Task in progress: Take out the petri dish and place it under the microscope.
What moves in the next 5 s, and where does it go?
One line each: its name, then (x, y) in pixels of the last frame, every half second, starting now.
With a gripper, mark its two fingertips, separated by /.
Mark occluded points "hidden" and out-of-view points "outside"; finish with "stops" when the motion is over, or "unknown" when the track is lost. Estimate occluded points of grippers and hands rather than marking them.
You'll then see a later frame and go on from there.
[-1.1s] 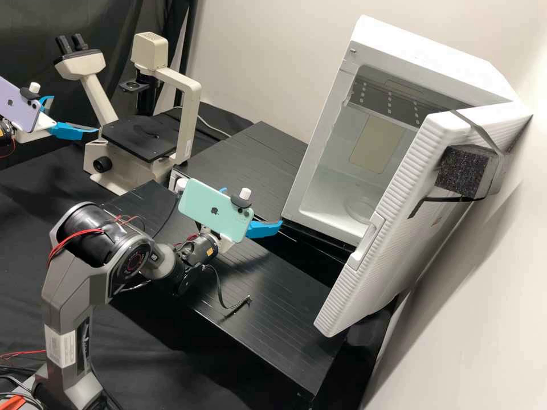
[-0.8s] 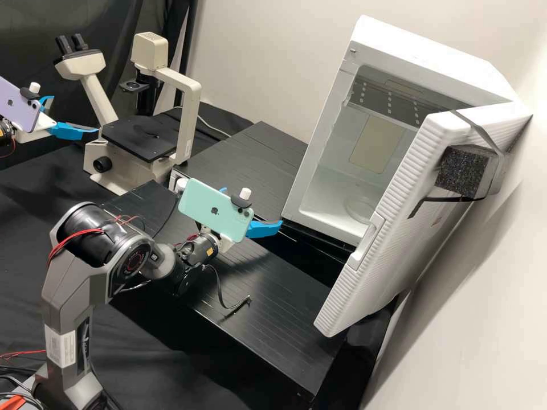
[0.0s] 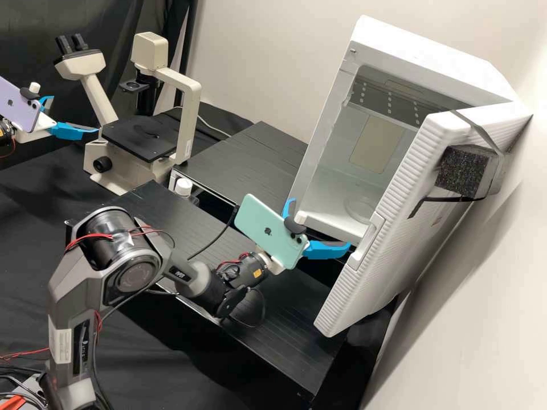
clear petri dish: (363, 208) (363, 208) (363, 208) (363, 208) (363, 208) (363, 208) (363, 208) (362, 208) (362, 208) (360, 211) (351, 219)
robot's right gripper: (349, 248)/(294, 203) (381, 233)/(328, 190) (386, 226)/(333, 188) (390, 231)/(338, 195) (386, 228)/(334, 194) (376, 221)/(343, 200) (375, 220)/(342, 200) (374, 222)/(341, 202) (374, 222)/(341, 202) (377, 225)/(344, 202) (373, 240)/(340, 211)

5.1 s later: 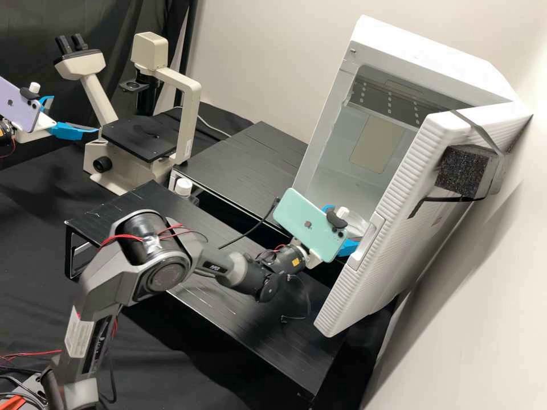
clear petri dish: (350, 220) (283, 200) (208, 161) (171, 145) (157, 136) (146, 128) stops
robot's right gripper: (369, 239)/(335, 211) (306, 212)/(267, 186) (231, 164)/(185, 148) (192, 148)/(147, 137) (176, 137)/(133, 128) (163, 130)/(123, 125) (169, 135)/(132, 129) (165, 131)/(128, 124) (175, 138)/(119, 129) (175, 138)/(119, 129) (179, 136)/(119, 124)

